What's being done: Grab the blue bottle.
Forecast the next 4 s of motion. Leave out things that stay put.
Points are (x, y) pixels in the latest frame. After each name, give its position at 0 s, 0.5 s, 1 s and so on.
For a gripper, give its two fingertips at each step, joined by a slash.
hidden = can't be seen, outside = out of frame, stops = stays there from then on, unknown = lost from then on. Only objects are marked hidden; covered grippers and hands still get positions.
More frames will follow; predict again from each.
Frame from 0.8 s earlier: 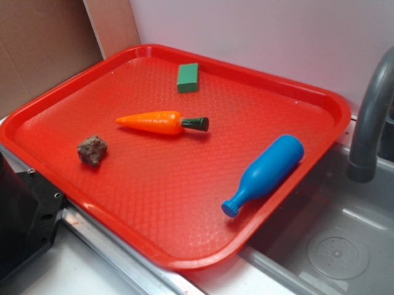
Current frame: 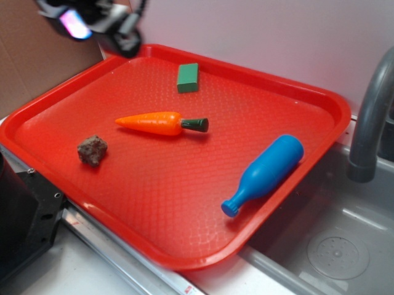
blue plastic bottle: (267, 173) (267, 173) (250, 175) (246, 179) (239, 172) (235, 163) (251, 159) (251, 125) (169, 15)
robot's right gripper: (91, 42)/(124, 54) (206, 102)/(249, 119) (248, 145)/(293, 163) (253, 168)/(296, 193) (223, 165)/(258, 193) (204, 163)/(232, 189) (235, 177)/(249, 205) (232, 146)/(242, 168) (143, 34)/(161, 46)

